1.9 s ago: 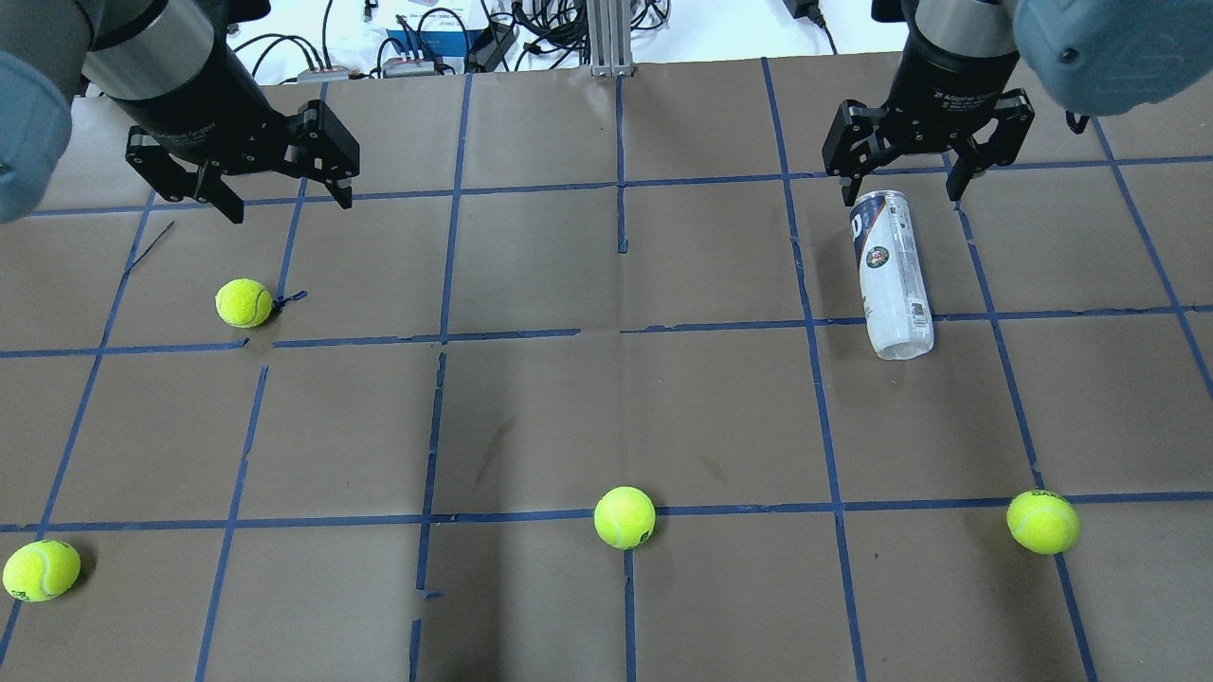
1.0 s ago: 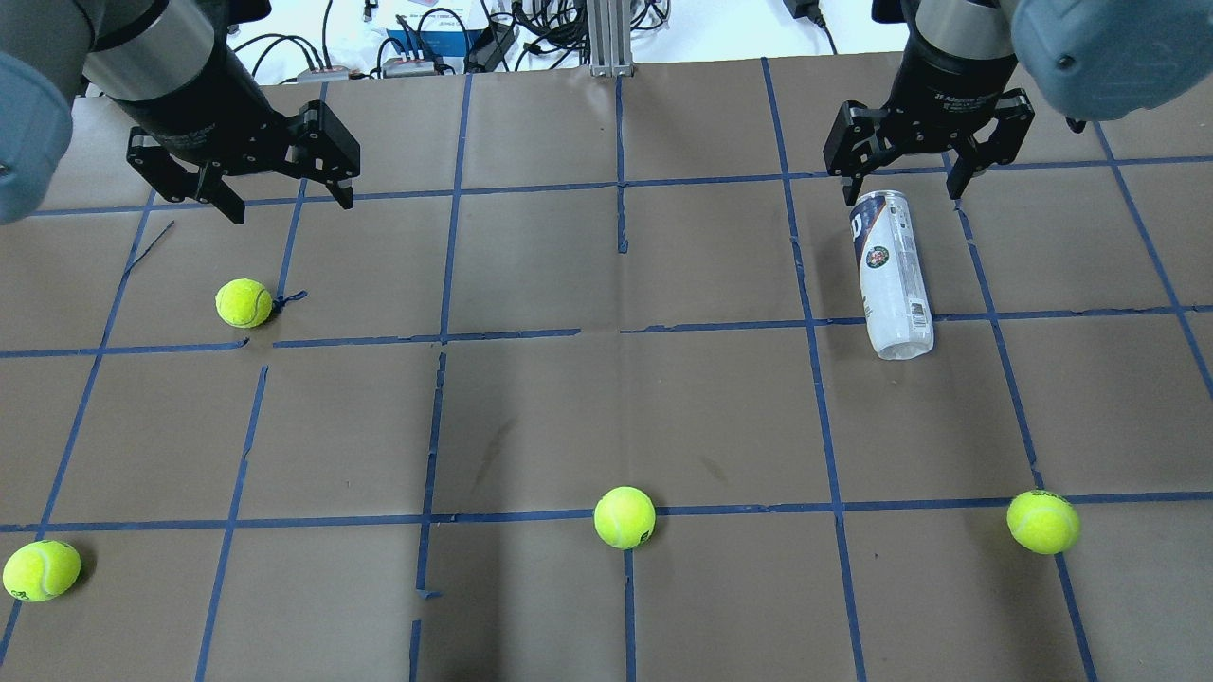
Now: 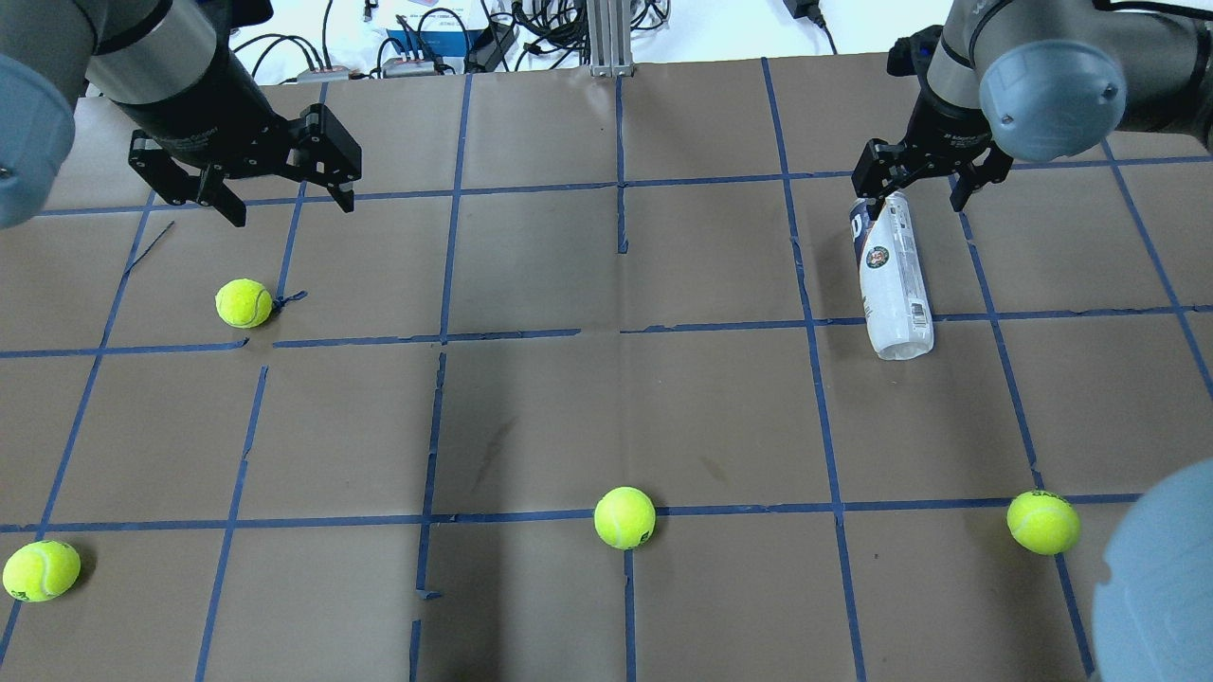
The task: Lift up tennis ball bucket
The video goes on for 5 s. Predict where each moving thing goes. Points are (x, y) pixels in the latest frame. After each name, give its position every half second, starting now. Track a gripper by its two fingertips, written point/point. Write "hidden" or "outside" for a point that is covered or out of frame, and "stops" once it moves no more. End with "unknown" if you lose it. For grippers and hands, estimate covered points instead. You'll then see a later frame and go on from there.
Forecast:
white and blue tennis ball can: (891, 275) (891, 275) (891, 275) (890, 275) (887, 274) (878, 256) (817, 218) (724, 197) (635, 192) (622, 205) (623, 222)
robot's right gripper: (875, 213)/(952, 205) (873, 235)/(944, 229) (865, 248)/(932, 243) (853, 255)/(917, 251) (851, 257)/(910, 254) (859, 243)/(897, 239) (780, 194)/(816, 178) (687, 173)/(712, 142) (610, 202)/(620, 164) (598, 218)/(599, 180) (603, 240)/(603, 201)

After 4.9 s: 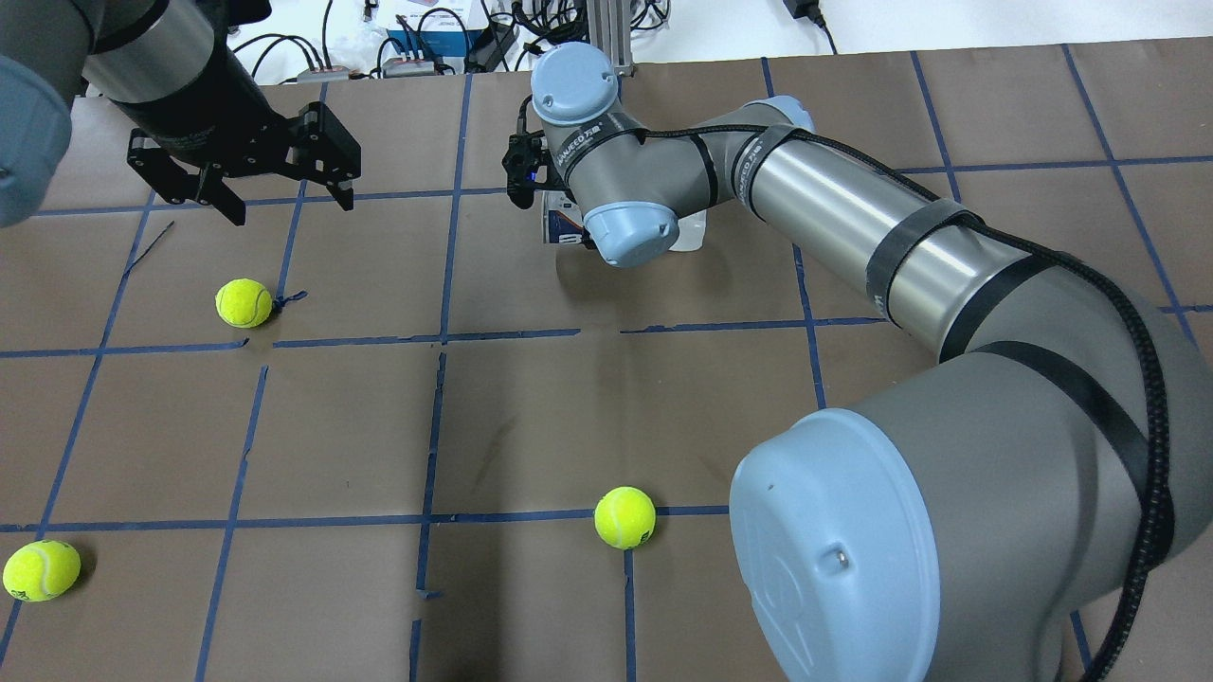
white and blue tennis ball can: (624, 222) (622, 223) (620, 223) (620, 224) (620, 224) (620, 224) (620, 224) (619, 213) (617, 198) (602, 185) (567, 175)
robot's left gripper: (248, 216)/(346, 203) (244, 215)/(342, 200) (262, 212)/(352, 192) (370, 200)/(439, 170) (450, 201)/(503, 167) (498, 216)/(543, 185) (534, 228)/(574, 197) (560, 234)/(593, 206) (588, 200)/(594, 193) (585, 138)/(587, 134) (573, 119)/(577, 116)
robot's right gripper: (601, 236)/(602, 198) (604, 246)/(604, 200) (598, 233)/(599, 172) (610, 177)/(615, 108) (714, 152)/(741, 87) (787, 125)/(847, 75) (817, 162)/(905, 143) (825, 167)/(917, 155) stops

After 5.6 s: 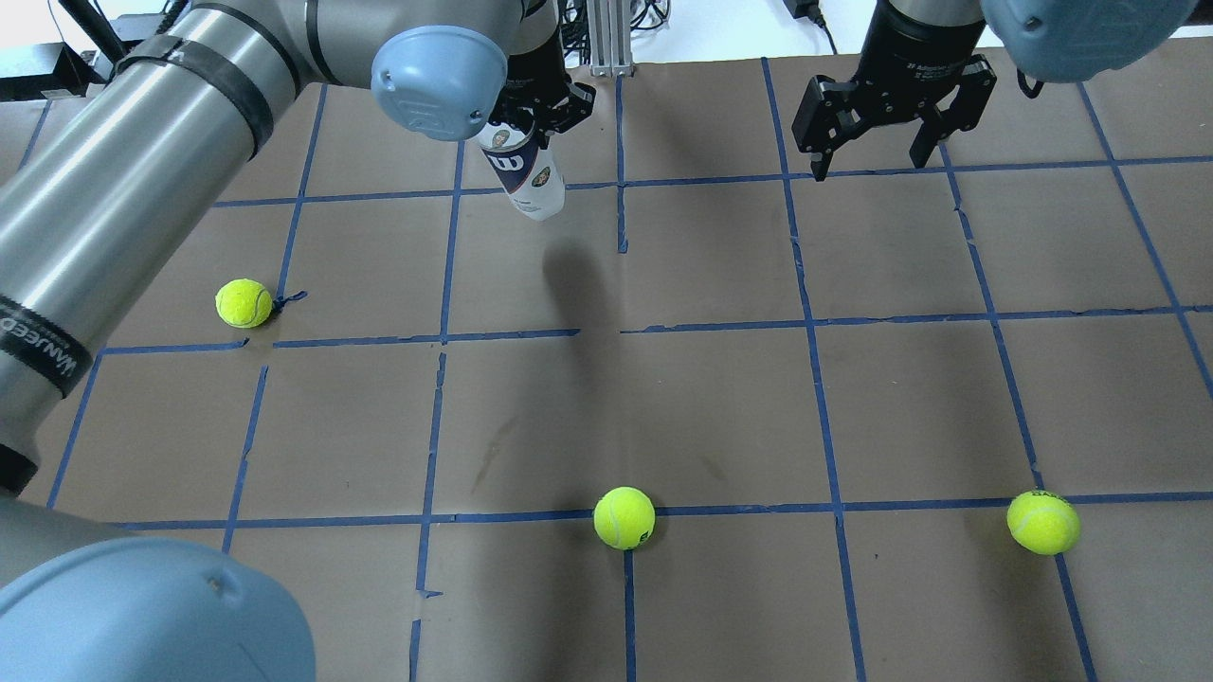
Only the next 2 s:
white and blue tennis ball can: (521, 161) (517, 174) (512, 188) stops
robot's left gripper: (535, 140)/(539, 141) (533, 157)/(537, 159) (532, 174)/(538, 175) (507, 157)/(557, 172) (425, 119)/(508, 141)

